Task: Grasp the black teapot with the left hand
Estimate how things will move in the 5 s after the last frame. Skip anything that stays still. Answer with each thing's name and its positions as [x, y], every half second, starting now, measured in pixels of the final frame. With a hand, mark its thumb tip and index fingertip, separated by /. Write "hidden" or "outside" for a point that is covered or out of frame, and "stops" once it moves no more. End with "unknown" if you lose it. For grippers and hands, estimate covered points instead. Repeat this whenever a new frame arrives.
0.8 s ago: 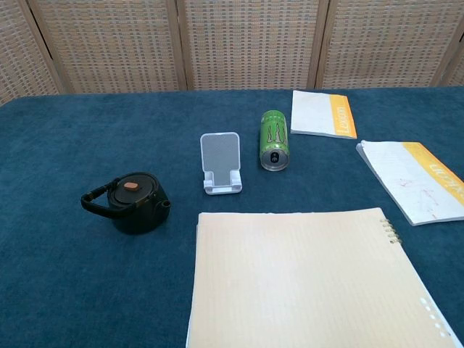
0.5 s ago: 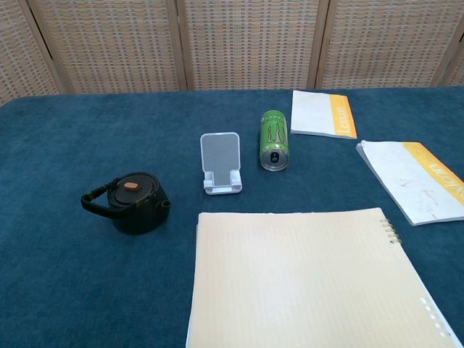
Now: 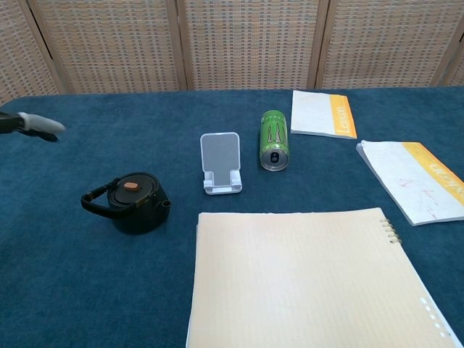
black teapot: [133, 203] [133, 203] [133, 203] [133, 203] [133, 203] [132, 203] [131, 205] [121, 214] [93, 215] [68, 218] [59, 212]
left robot hand: [0, 194]/[65, 129] [51, 232]/[110, 169] [66, 252]/[122, 192] [67, 266]/[123, 206] [69, 276]/[125, 219] [73, 282]/[126, 228] [75, 283]/[112, 234] [77, 262]/[51, 223] [82, 229]/[28, 187] [74, 183]/[10, 173] [66, 166]/[6, 168]

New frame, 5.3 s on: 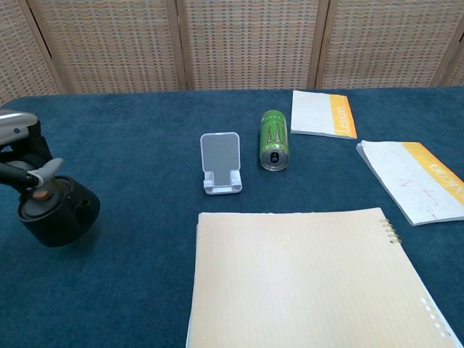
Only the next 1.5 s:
black teapot: [56, 206] [41, 217] [49, 194] [64, 164]
left robot hand: [62, 161]/[5, 166] [57, 150]/[4, 163] [69, 131]/[16, 142] [84, 102]/[30, 112]

